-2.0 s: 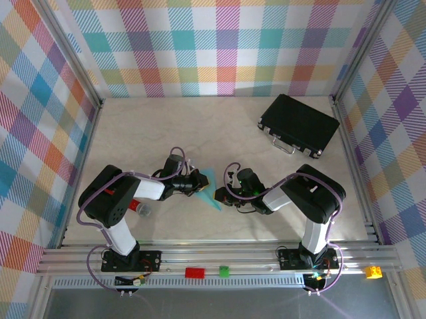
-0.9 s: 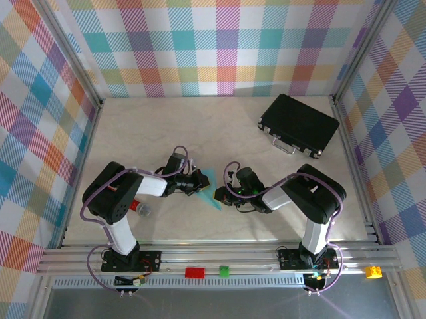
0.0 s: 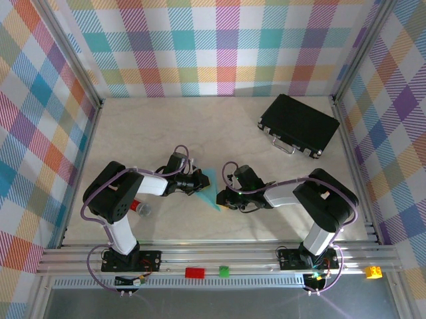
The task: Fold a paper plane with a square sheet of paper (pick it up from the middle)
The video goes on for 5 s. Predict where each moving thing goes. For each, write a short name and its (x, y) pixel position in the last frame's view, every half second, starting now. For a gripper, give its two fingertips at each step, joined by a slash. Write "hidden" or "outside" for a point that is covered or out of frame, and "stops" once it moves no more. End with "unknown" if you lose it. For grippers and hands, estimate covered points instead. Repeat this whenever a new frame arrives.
robot's right gripper: (215, 203)/(218, 204) (218, 206)/(220, 207) (219, 208)/(220, 208) (219, 209)/(220, 209) (215, 199)/(218, 200) (206, 195)/(207, 195) (211, 200)/(211, 201) (215, 205)/(216, 205) (223, 213)/(223, 213) (209, 203)/(209, 203) (220, 216)/(220, 216)

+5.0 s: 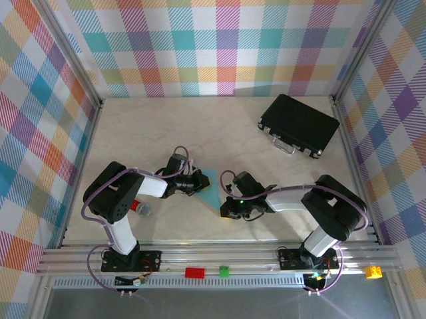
robot's left gripper: (210, 184)/(210, 184) (210, 184)/(210, 184) (209, 183)/(209, 183) (209, 180)/(210, 179) (208, 185)/(208, 185) (202, 176)/(202, 176) (193, 168)/(194, 168) (205, 172)/(206, 172) (207, 185)/(207, 184) stops
robot's right gripper: (220, 216)/(220, 216) (209, 193)/(209, 193) (211, 194)/(211, 194) (212, 197)/(212, 197) (212, 197)/(212, 197) (212, 198)/(212, 198) (213, 198)/(213, 198) (213, 200)/(213, 200) (215, 200)/(215, 200) (217, 208)/(217, 208) (226, 218)/(228, 218)

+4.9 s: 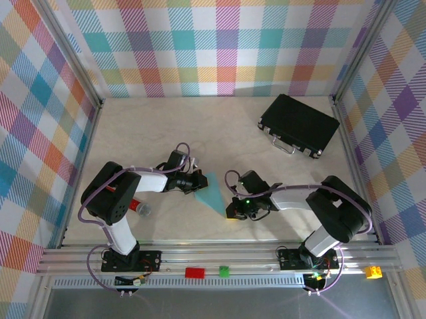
light blue folded paper: (208, 191) (208, 191) (209, 191) (209, 191) (210, 191) (210, 191) (210, 191) (210, 191) (212, 190) (220, 187) (222, 182)
robot's left gripper: (207, 185)/(207, 185) (207, 184)/(207, 184) (207, 184)/(208, 184) (208, 184)/(208, 184) (208, 184)/(208, 184) (208, 184)/(208, 184) (208, 184)/(208, 184) (207, 184)/(208, 184) (207, 184)/(209, 183) (199, 175)/(202, 173) (176, 171)/(181, 168)
robot's right gripper: (226, 218)/(226, 218) (223, 212)/(229, 215) (221, 212)/(227, 215) (219, 209)/(225, 212) (218, 206)/(223, 208) (218, 206)/(222, 208) (218, 206)/(223, 208) (219, 206)/(222, 208) (222, 206)/(222, 207) (233, 200)/(233, 200) (246, 182)/(246, 181)

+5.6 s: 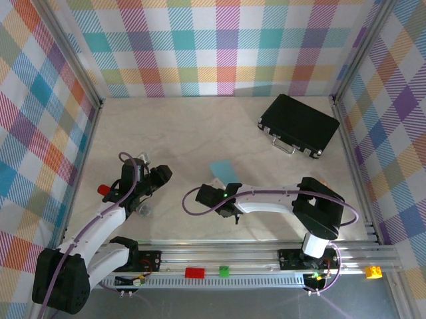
light blue folded paper: (225, 177) (224, 181) (223, 185) (225, 186) (227, 187) stops
robot's left gripper: (163, 174)/(169, 170) (170, 178)/(176, 175) (176, 180)/(181, 176) (181, 178)/(184, 175) (186, 179)/(188, 177) (210, 177)/(211, 176) (218, 174)/(220, 174) (225, 174)/(227, 173) (223, 180)/(225, 179) (224, 177)/(225, 177) (222, 185)/(222, 184)
robot's right gripper: (227, 202)/(231, 199) (227, 185)/(231, 185) (221, 193)/(223, 193) (220, 195)/(220, 196) (224, 187)/(224, 188) (255, 187)/(255, 187) (246, 190)/(248, 192) (245, 190)/(248, 193) (243, 194)/(246, 197) (239, 191)/(244, 195) (234, 192)/(241, 198)

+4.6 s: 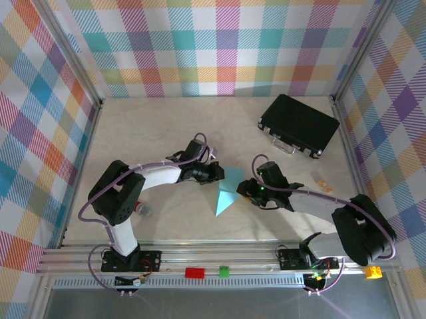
robot's left gripper: (224, 178)/(225, 177) (221, 185)/(222, 185) (221, 185)/(222, 184) (221, 185)/(221, 184) (221, 185)/(221, 184) (221, 185)/(221, 184) (221, 184)/(221, 184) (221, 184)/(221, 184) (219, 179)/(221, 179) (213, 177)/(216, 176) (214, 184)/(219, 185)
robot's right gripper: (237, 191)/(243, 196) (233, 192)/(241, 198) (230, 190)/(237, 196) (229, 185)/(237, 191) (231, 182)/(235, 187) (230, 178)/(232, 180) (232, 180)/(234, 182) (231, 182)/(232, 182) (233, 182)/(234, 182) (238, 181)/(239, 181) (238, 182)/(239, 182)

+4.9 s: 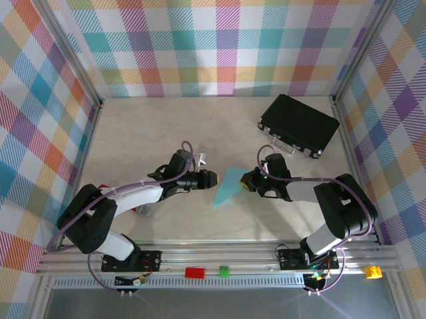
robot's left gripper: (214, 180)/(218, 180) (216, 195)/(223, 199) (216, 200)/(223, 206) (214, 197)/(221, 204) (215, 196)/(221, 201) (217, 196)/(222, 200) (218, 196)/(222, 199) (218, 195)/(222, 200) (219, 196)/(222, 199) (221, 197)/(221, 197) (224, 199)/(224, 199)
robot's right gripper: (239, 181)/(240, 181) (237, 182)/(237, 182) (236, 180)/(236, 180) (236, 180)/(236, 180) (236, 180)/(236, 180) (236, 180)/(236, 180) (236, 180)/(236, 180) (236, 180)/(236, 181) (236, 181)/(236, 181) (236, 178)/(240, 183) (252, 173)/(260, 180)

